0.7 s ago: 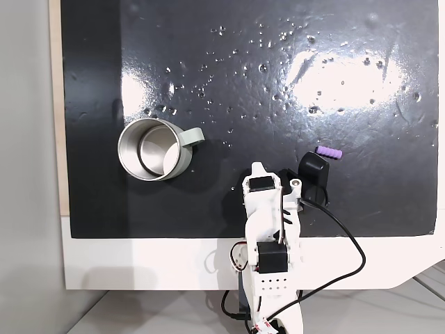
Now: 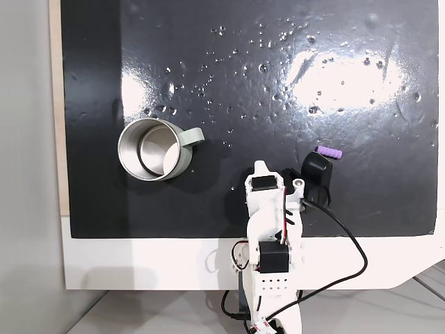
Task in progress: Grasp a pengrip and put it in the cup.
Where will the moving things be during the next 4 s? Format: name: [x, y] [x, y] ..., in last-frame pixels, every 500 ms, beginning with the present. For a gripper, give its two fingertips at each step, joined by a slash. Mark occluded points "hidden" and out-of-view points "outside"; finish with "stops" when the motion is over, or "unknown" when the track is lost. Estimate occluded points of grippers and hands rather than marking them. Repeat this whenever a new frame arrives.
gripper: [266, 163]/[266, 163] [295, 147]/[295, 146] [332, 139]/[332, 139] [338, 153]/[343, 138] [329, 162]/[332, 150] [332, 159]/[332, 158] [296, 128]/[296, 127] [201, 131]/[200, 130] [158, 143]/[158, 143]

